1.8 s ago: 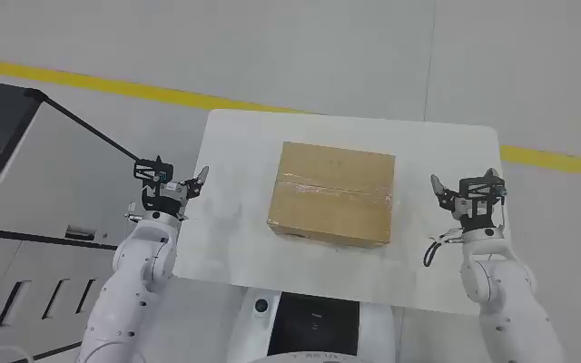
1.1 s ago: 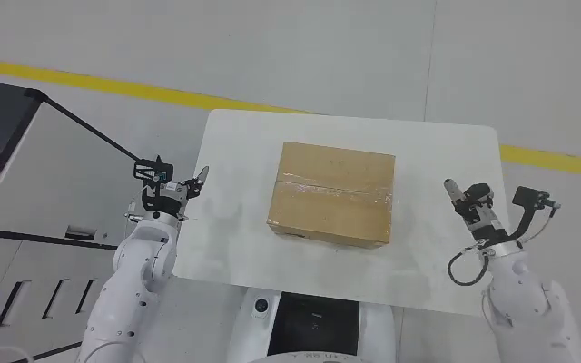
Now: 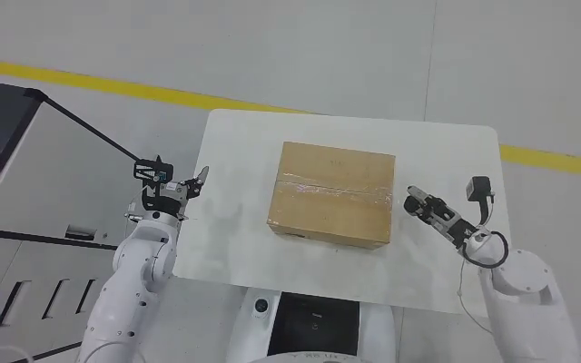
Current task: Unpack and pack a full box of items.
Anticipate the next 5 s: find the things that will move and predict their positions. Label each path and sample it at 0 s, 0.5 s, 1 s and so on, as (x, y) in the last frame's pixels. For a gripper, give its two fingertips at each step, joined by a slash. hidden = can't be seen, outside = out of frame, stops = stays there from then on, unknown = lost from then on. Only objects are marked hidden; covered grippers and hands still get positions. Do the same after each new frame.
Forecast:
clear tape strip: (334, 189) (334, 189) (334, 189) (330, 188) (323, 187) (309, 185) (290, 181) (271, 178) (255, 173) (232, 163) (218, 152)
robot's right gripper: (409, 186)/(407, 197) (396, 188)/(396, 194) (393, 186)/(393, 186) (384, 185)/(384, 185) (379, 186)/(379, 186) (316, 169)/(316, 169) (308, 175)/(309, 175) (246, 152)/(246, 152) (243, 151)/(243, 151) (193, 144)/(193, 144) (195, 120)/(196, 121)

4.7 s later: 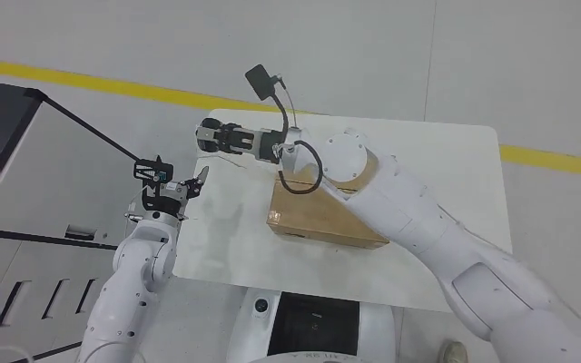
clear tape strip: (221, 158) (216, 149) (222, 159) (240, 174) (248, 178) stops
robot's left gripper: (157, 157)/(213, 169) (157, 157)/(213, 169) (157, 157)/(213, 169) (157, 157)/(213, 169) (158, 153)/(214, 165) (173, 142)/(224, 157) (173, 142)/(224, 157) (173, 142)/(224, 157) (178, 137)/(229, 155) (232, 139)/(261, 170) (235, 163)/(253, 163)
robot's right gripper: (194, 131)/(194, 131) (192, 120)/(193, 121) (177, 125)/(178, 125) (163, 124)/(180, 131) (190, 102)/(198, 108) (353, 120)/(345, 123) (353, 125)/(342, 128) (464, 119)/(421, 134) (463, 117)/(422, 137) (439, 150)/(412, 175) (421, 164)/(403, 190)

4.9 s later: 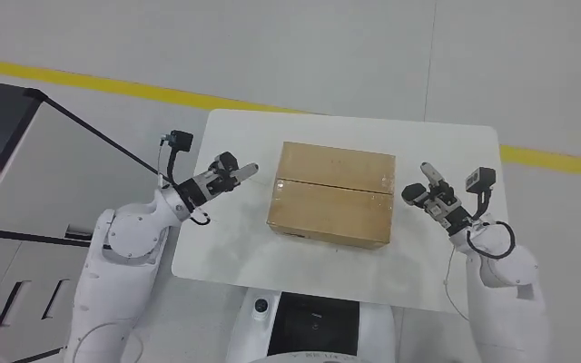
robot's left gripper: (234, 159)/(257, 167) (232, 164)/(249, 160) (232, 164)/(249, 160) (232, 164)/(249, 160) (232, 164)/(249, 160) (235, 165)/(251, 161) (257, 181)/(276, 187) (266, 188)/(285, 191) (264, 185)/(279, 185) (273, 186)/(286, 187) (276, 190)/(281, 195)
robot's right gripper: (426, 162)/(406, 188) (403, 161)/(391, 186) (412, 130)/(388, 157) (416, 94)/(390, 127) (402, 105)/(384, 139) (413, 93)/(389, 125) (432, 104)/(390, 135) (431, 122)/(394, 151) (426, 122)/(391, 153) (424, 126)/(390, 156) (419, 129)/(387, 159)

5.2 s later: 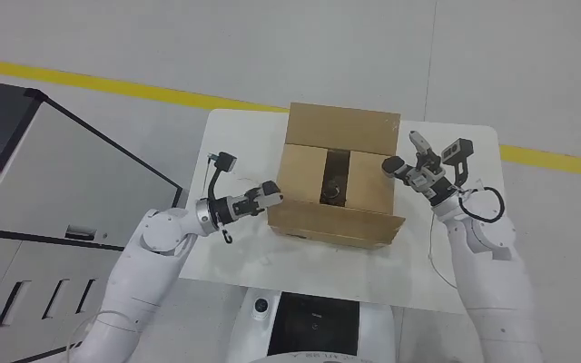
robot's left gripper: (279, 190)/(280, 197) (283, 207)/(282, 227) (276, 227)/(281, 251) (275, 234)/(286, 253) (277, 234)/(291, 249) (279, 231)/(289, 245) (290, 176)/(283, 165) (302, 148)/(295, 131) (327, 164)/(304, 118) (316, 155)/(269, 102) (316, 155)/(269, 103)
robot's right gripper: (416, 130)/(385, 161) (411, 131)/(381, 162) (414, 130)/(383, 161) (414, 131)/(384, 162) (417, 129)/(386, 160) (420, 128)/(388, 159) (444, 122)/(403, 152) (467, 127)/(415, 155) (424, 191)/(381, 215) (367, 247)/(354, 260) (350, 263)/(358, 258)

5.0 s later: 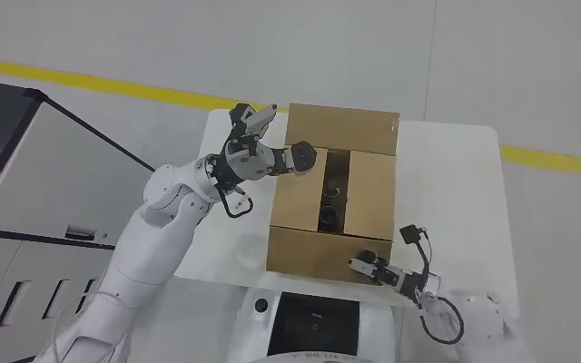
robot's left gripper: (316, 155)/(269, 103) (316, 155)/(269, 103) (328, 153)/(283, 99) (361, 161)/(327, 104) (321, 166)/(353, 154) (328, 178)/(357, 165) (319, 180)/(356, 177) (330, 198)/(368, 202) (372, 199)/(403, 185) (408, 219)/(440, 203) (409, 225)/(440, 207)
robot's right gripper: (350, 263)/(358, 258) (337, 262)/(353, 252) (441, 213)/(396, 222) (496, 180)/(432, 200) (445, 192)/(412, 216) (410, 203)/(385, 227) (439, 193)/(406, 216) (481, 188)/(434, 209) (487, 188)/(435, 209) (534, 182)/(459, 200) (490, 187)/(433, 210)

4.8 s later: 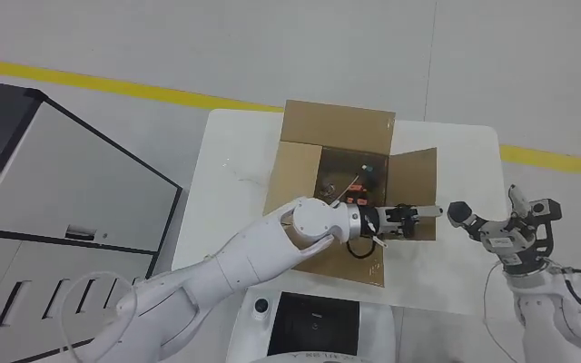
robot's left gripper: (412, 226)/(443, 209) (405, 214)/(434, 194) (384, 191)/(404, 164) (370, 190)/(386, 162) (405, 185)/(421, 156) (399, 169)/(401, 132) (313, 155)/(306, 117) (316, 171)/(308, 133) (291, 154)/(286, 116) (267, 180)/(263, 147) (266, 209)/(270, 180)
robot's right gripper: (520, 185)/(449, 205) (464, 191)/(422, 218) (430, 190)/(404, 219) (421, 180)/(398, 209) (517, 157)/(462, 183) (447, 144)/(405, 174) (339, 168)/(343, 191) (308, 178)/(322, 198) (282, 178)/(300, 196) (264, 159)/(280, 177) (254, 149)/(267, 170)

